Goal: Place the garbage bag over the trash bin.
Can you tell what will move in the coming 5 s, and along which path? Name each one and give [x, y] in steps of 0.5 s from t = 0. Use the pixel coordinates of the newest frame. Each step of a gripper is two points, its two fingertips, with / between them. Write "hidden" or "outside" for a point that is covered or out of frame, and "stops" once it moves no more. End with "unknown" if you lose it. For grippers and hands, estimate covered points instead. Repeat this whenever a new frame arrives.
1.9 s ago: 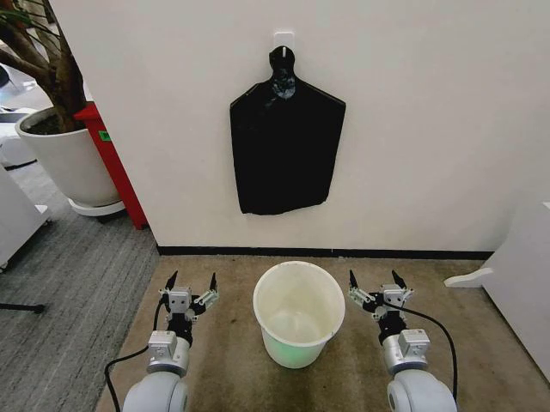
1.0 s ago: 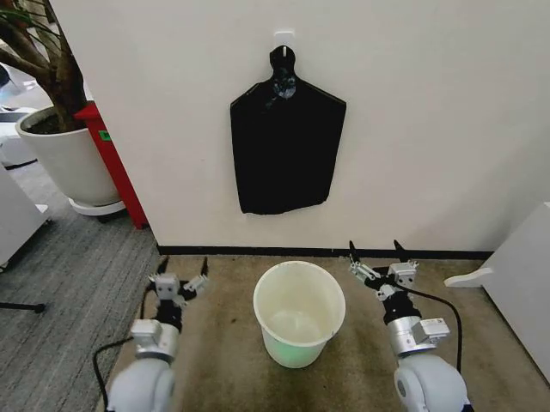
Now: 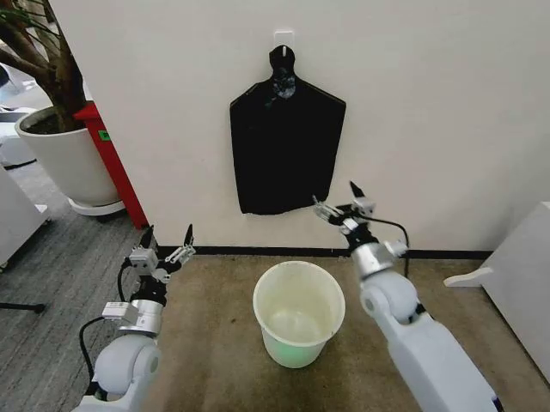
robot's left gripper: [152, 229]/[188, 228] [152, 237]/[187, 236] [153, 239]/[188, 238] stops
robot's right gripper: [345, 180]/[313, 183] [325, 131]/[292, 130] [314, 96]/[282, 89] [301, 88]/[270, 80] [303, 86]/[274, 79] [295, 83]/[283, 80] [289, 81]/[289, 81] [282, 95]/[282, 95] [282, 120]/[282, 120] [282, 144]/[282, 144] [282, 158]/[282, 158]

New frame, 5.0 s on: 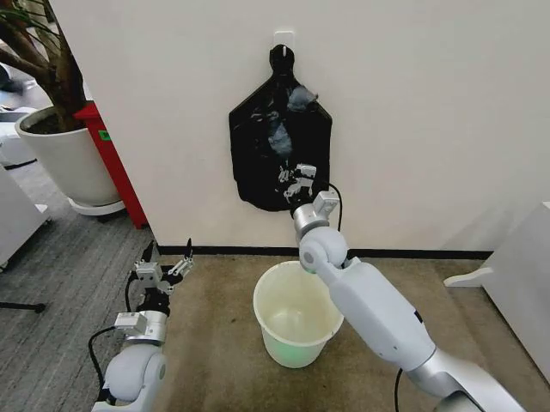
robot's right gripper: [282, 158]/[282, 158] [283, 171]/[283, 171] [281, 187]/[281, 187] [283, 201]/[283, 201] [282, 216]/[282, 216] [283, 227]/[282, 227] [283, 232]/[283, 232] [289, 219]/[274, 219] [335, 138]/[298, 143] [312, 140]/[277, 146] [314, 146]/[293, 149]

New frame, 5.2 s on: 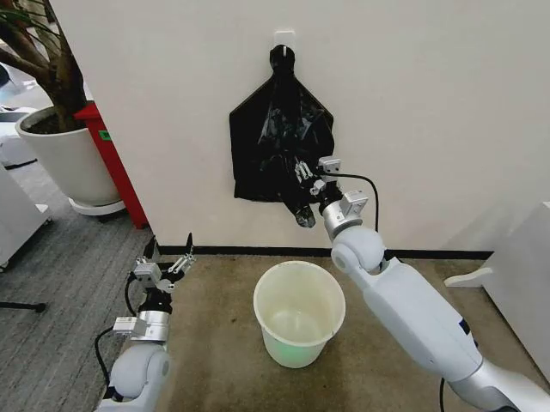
black garbage bag: [286, 146] [285, 146] [285, 145] [286, 144] [287, 143] [288, 143] [288, 142] [287, 141] [284, 151] [279, 169] [284, 181]
robot's left gripper: [153, 238]/[187, 236] [151, 235]/[186, 233] [157, 204]/[191, 203] [186, 133]/[216, 135] [241, 129]/[268, 129] [260, 135]/[289, 138] [267, 142]/[283, 144] [269, 139]/[269, 139] [249, 118]/[249, 118] [234, 177]/[234, 177] [243, 173]/[243, 173]
robot's right gripper: [312, 146]/[298, 148] [305, 149]/[305, 149] [305, 133]/[305, 133] [309, 126]/[308, 126] [314, 126]/[314, 126] [320, 127]/[319, 127] [321, 126]/[321, 126] [321, 128]/[321, 128] [322, 122]/[322, 122] [316, 182]/[316, 182] [326, 172]/[326, 172]

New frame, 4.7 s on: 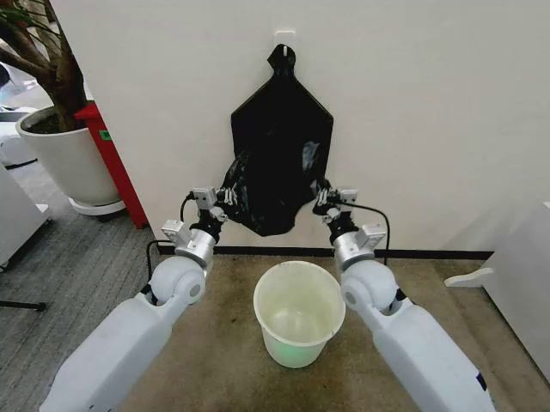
black garbage bag: [278, 176] [289, 184] [299, 192] [310, 205] [316, 215] [320, 219] [328, 227] [323, 236] [318, 240] [310, 247] [307, 260]
robot's left gripper: [235, 174]/[235, 174] [249, 178]/[249, 178] [257, 197]/[257, 197] [267, 209]/[267, 209] [280, 213]/[280, 212] [287, 209]/[287, 209] [297, 214]/[297, 214] [308, 233]/[308, 233] [294, 253]/[294, 253] [267, 251]/[267, 250] [266, 261]/[266, 261]
robot's right gripper: [321, 173]/[321, 173] [328, 172]/[328, 172] [346, 168]/[345, 168] [355, 177]/[354, 177] [350, 184]/[350, 184] [349, 187]/[349, 187] [350, 197]/[350, 197] [348, 212]/[348, 212] [346, 224]/[346, 224] [351, 227]/[350, 227] [359, 226]/[359, 226]

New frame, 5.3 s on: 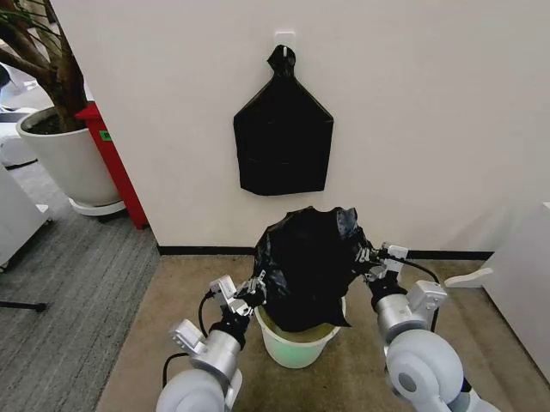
black garbage bag: [307, 267] [304, 274] [300, 272] [299, 267] [296, 264] [303, 278] [305, 301] [305, 318] [304, 323] [303, 328] [298, 325]
robot's left gripper: [266, 264]/[266, 264] [260, 280]/[261, 280] [249, 260]/[250, 260] [251, 260]/[251, 260] [250, 260]/[250, 260] [256, 285]/[256, 285] [255, 302]/[255, 302] [252, 317]/[253, 317] [250, 328]/[250, 328] [247, 337]/[247, 337] [243, 321]/[243, 321]
robot's right gripper: [359, 236]/[359, 236] [357, 267]/[357, 267] [357, 257]/[357, 257] [356, 245]/[356, 245] [350, 241]/[350, 241] [359, 259]/[359, 259] [366, 286]/[366, 285] [364, 316]/[364, 316] [365, 329]/[365, 329] [362, 333]/[362, 333] [354, 326]/[354, 326]

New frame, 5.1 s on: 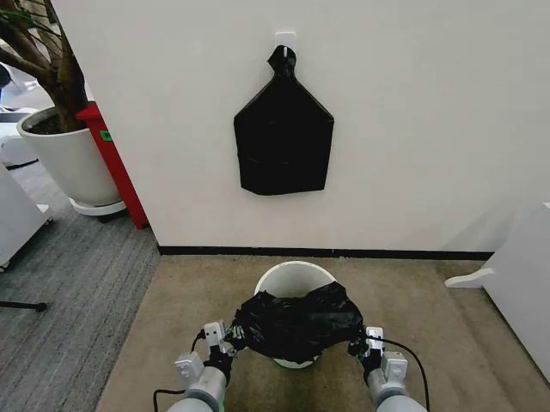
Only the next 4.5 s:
robot's left gripper: [242, 317]/[243, 317] [242, 310]/[242, 310] [240, 310]/[240, 310] [235, 307]/[243, 306] [217, 307]/[242, 304] [212, 321]/[243, 318] [200, 317]/[234, 316] [200, 325]/[236, 325] [198, 307]/[237, 306] [152, 267]/[194, 258]
robot's right gripper: [353, 324]/[353, 324] [350, 316]/[350, 316] [349, 315]/[349, 315] [358, 314]/[348, 314] [368, 316]/[340, 316] [375, 322]/[341, 323] [374, 331]/[338, 335] [375, 339]/[338, 346] [386, 282]/[347, 292] [347, 223]/[321, 245]

